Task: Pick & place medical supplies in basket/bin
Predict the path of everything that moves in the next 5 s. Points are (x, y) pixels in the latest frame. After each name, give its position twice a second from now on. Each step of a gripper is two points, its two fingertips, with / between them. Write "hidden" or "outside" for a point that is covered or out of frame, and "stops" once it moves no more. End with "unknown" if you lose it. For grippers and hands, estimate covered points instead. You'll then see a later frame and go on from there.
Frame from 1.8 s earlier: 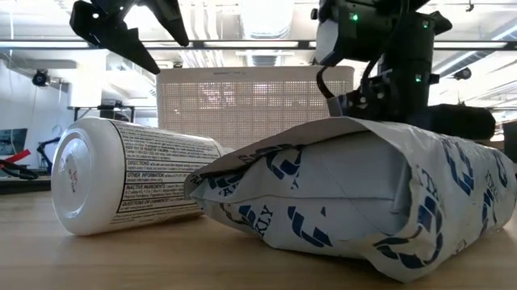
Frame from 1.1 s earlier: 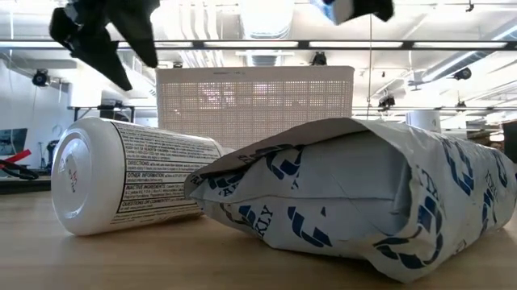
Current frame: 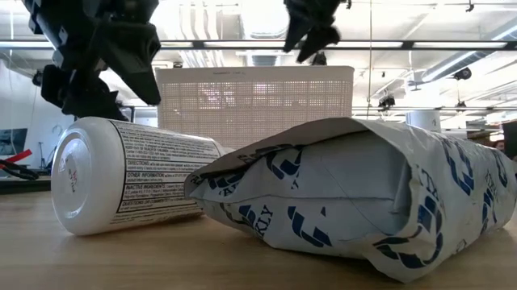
small white container: hidden hidden hidden (149, 23) (203, 14) hidden hidden hidden hidden hidden hidden
robot's left gripper: (131, 136)/(155, 104) (139, 179)/(167, 164) (122, 201)/(137, 201) (133, 88)/(146, 73) (220, 0)/outside (229, 57)/(245, 55) (206, 46)/(223, 38) (168, 70)/(188, 60) (173, 38)/(193, 18) (177, 27)/(197, 6) (177, 27)/(197, 7)
robot's right gripper: (286, 52)/(297, 62) (319, 23)/(330, 33) (330, 34)/(341, 44) (319, 26)/(330, 37) (321, 9)/(330, 23) (358, 12)/(369, 27) (401, 95)/(406, 103) (362, 142)/(370, 148) (333, 169)/(343, 168) (319, 167)/(333, 165) (326, 154)/(335, 155)

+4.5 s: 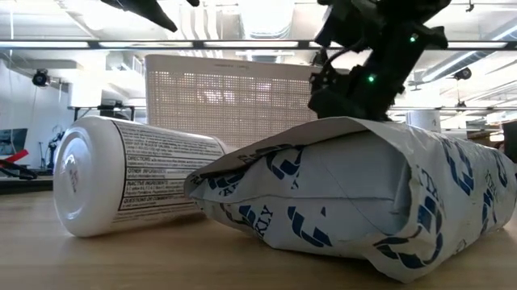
robot's left gripper: (177, 27)/(197, 6) (177, 27)/(197, 7) (179, 27)/(198, 7) (204, 9)/outside (188, 76)/(204, 49) (187, 96)/(202, 83) (175, 89)/(188, 65) (178, 103)/(191, 91) (221, 130)/(233, 143) (222, 158)/(231, 172) (230, 175)/(239, 185)
robot's right gripper: (319, 167)/(333, 165) (326, 154)/(335, 155) (312, 6)/(317, 16) (280, 27)/(293, 38) (306, 8)/(318, 14) (319, 14)/(333, 20) (320, 16)/(336, 19) (322, 29)/(338, 32) (324, 28)/(339, 31) (332, 34)/(344, 36) (332, 35)/(345, 37)

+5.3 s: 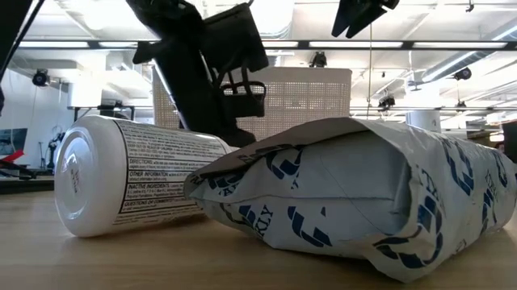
white Vakly package with blue logos: (359, 193) (380, 196) stops
robot's left gripper: (232, 184)/(237, 189) (226, 125)/(227, 125) outside (233, 46)/(238, 45) (229, 32)/(241, 28) (193, 33)/(204, 31) (153, 52)/(161, 49) (143, 50)/(152, 43) (149, 50)/(158, 43) (151, 50)/(159, 40) (138, 42)/(142, 22)
robot's right gripper: (334, 36)/(347, 38) (347, 33)/(357, 32) (381, 17)/(393, 20) (373, 31)/(380, 43) (349, 76)/(359, 93) (328, 119)/(344, 137) (287, 175)/(316, 181) (288, 166)/(307, 168) (259, 18)/(267, 26) (247, 35)/(260, 50) (248, 14)/(264, 34)

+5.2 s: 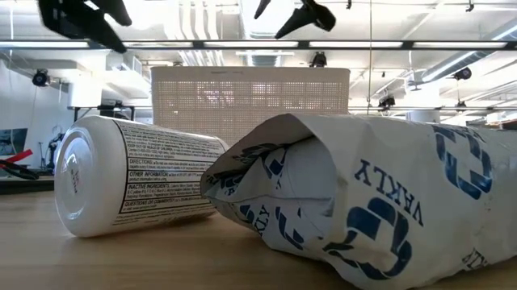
white plastic bottle with printed label: (141, 176) (141, 176) (141, 176) (163, 118) (185, 60) (207, 2) hidden hidden hidden hidden hidden
robot's left gripper: (125, 45)/(130, 24) (114, 67)/(135, 36) (130, 136)/(170, 111) (126, 183)/(155, 180) (161, 95)/(183, 81) outside (214, 38)/(234, 28) (201, 8)/outside (130, 64)/(160, 21) (130, 92)/(161, 25) (139, 175)/(180, 123)
robot's right gripper: (257, 17)/(275, 36) (302, 20)/(319, 35) (329, 7)/(344, 20) (343, 9)/(358, 19) outside/(354, 6) outside outside (349, 12)/(371, 27) (302, 62)/(316, 82) (315, 158)/(332, 174) (301, 187)/(323, 209)

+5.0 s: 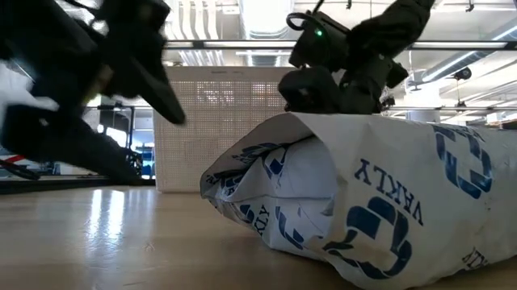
red and orange packet: hidden hidden hidden hidden (230, 156) (243, 91) (256, 6) (234, 11) hidden hidden hidden
robot's left gripper: (139, 175)/(180, 123) (223, 207)/(265, 160) (245, 204)/(286, 162) (252, 180)/(290, 134) (263, 147)/(282, 120) (256, 108)/(256, 108) outside (225, 13)/(237, 5) outside (270, 24)/outside (289, 124)/(319, 88)
robot's right gripper: (301, 187)/(323, 209) (296, 174)/(317, 202) (296, 180)/(314, 209) (277, 155)/(289, 184) (302, 109)/(306, 143) (336, 42)/(339, 65) (343, 10)/(346, 33) (366, 32)/(369, 59) (463, 30)/(456, 67) outside outside

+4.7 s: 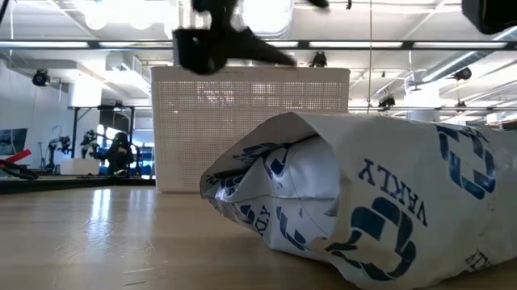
white Vakly package with blue logos: (383, 196) (371, 194) (370, 195) (384, 200) (335, 194) (368, 177) (359, 107) (344, 44) (315, 30) (317, 64) hidden
robot's left gripper: (293, 55)/(320, 7) (279, 138)/(307, 106) (259, 167)/(284, 141) (248, 180)/(271, 152) (280, 182)/(305, 147) (262, 216)/(286, 189) (261, 214)/(285, 185) (262, 33)/outside outside outside outside
robot's right gripper: outside outside (442, 138)/(483, 184) (460, 152)/outside (403, 160)/(474, 223) (329, 141)/(382, 195) (309, 127)/(346, 168) (308, 7)/(322, 37) (302, 25)/(313, 40) (299, 57)/(309, 72) (291, 51)/(302, 64)

